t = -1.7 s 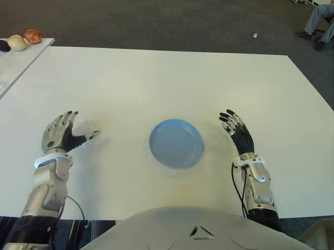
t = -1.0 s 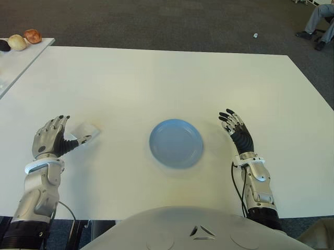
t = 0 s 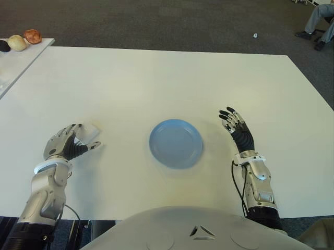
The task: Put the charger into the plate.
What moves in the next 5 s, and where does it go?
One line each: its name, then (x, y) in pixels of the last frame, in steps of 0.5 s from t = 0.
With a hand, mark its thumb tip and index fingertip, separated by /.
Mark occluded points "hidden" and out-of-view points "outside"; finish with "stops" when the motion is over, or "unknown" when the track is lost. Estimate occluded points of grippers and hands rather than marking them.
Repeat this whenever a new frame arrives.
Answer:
white square charger: (86, 134) (88, 133) (91, 133) (93, 132) (96, 130) stops
left robot hand: (100, 143)/(81, 125) (102, 143)/(83, 125) (104, 142)/(86, 124) (106, 141)/(88, 123) (107, 139)/(90, 122) (107, 139)/(91, 121) (107, 139)/(92, 121) (106, 139)/(92, 121) (105, 135)/(88, 116) (105, 132)/(86, 112) (106, 133)/(86, 115)

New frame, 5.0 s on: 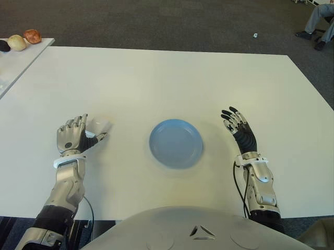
left robot hand: (106, 133)/(86, 115) (108, 134)/(89, 115) (110, 135)/(92, 116) (112, 135)/(94, 117) (113, 135)/(95, 117) (114, 135)/(95, 117) (114, 134)/(95, 117) (115, 135)/(96, 118) (116, 135)/(96, 119) stops
right robot hand: (225, 121)/(230, 107) (225, 122)/(230, 108) (225, 122)/(230, 109) (225, 123)/(230, 110) (226, 123)/(230, 110) (226, 123)/(231, 110) (226, 123)/(232, 110) (227, 124)/(232, 110) (228, 124)/(233, 110) stops

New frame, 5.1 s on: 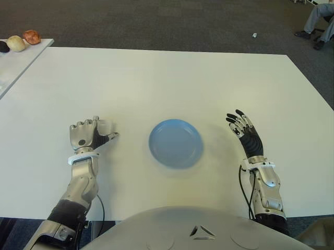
white square charger: (103, 129) (104, 129) (104, 128) (113, 113) (125, 105) (139, 104) (156, 111) (166, 117) (174, 123) (179, 125) (179, 135)
left robot hand: (118, 134)/(98, 117) (118, 133)/(97, 117) (118, 133)/(98, 117) (128, 121)/(106, 101) (140, 114)/(119, 92) (153, 114)/(134, 91) (167, 123)/(155, 98) (175, 130)/(169, 104) (182, 137)/(177, 109) (186, 141)/(183, 111) (185, 146)/(187, 114)

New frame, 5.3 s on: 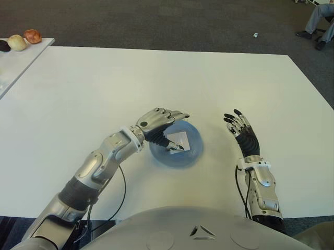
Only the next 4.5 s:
left robot hand: (184, 150)/(189, 116) (185, 150)/(189, 117) (185, 148)/(190, 113) (185, 130)/(187, 96) (168, 87)/(160, 66) (142, 88)/(132, 73) (134, 109)/(125, 98) (131, 121)/(122, 110) (131, 126)/(122, 113) (130, 129)/(122, 116)
right robot hand: (228, 124)/(234, 110) (228, 125)/(235, 111) (229, 126)/(235, 111) (229, 126)/(236, 112) (230, 126)/(237, 112) (231, 126)/(237, 112) (232, 126)/(239, 112) (233, 126)/(240, 113) stops

